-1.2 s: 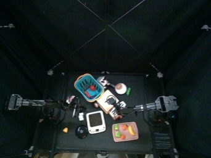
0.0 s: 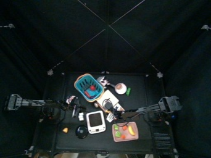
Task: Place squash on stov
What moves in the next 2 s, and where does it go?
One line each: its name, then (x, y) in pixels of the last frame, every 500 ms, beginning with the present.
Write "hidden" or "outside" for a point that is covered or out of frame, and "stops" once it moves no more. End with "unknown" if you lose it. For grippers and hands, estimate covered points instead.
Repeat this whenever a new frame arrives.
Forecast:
robot's right gripper: (105, 114) (97, 118) (95, 118) (95, 118) (96, 117)

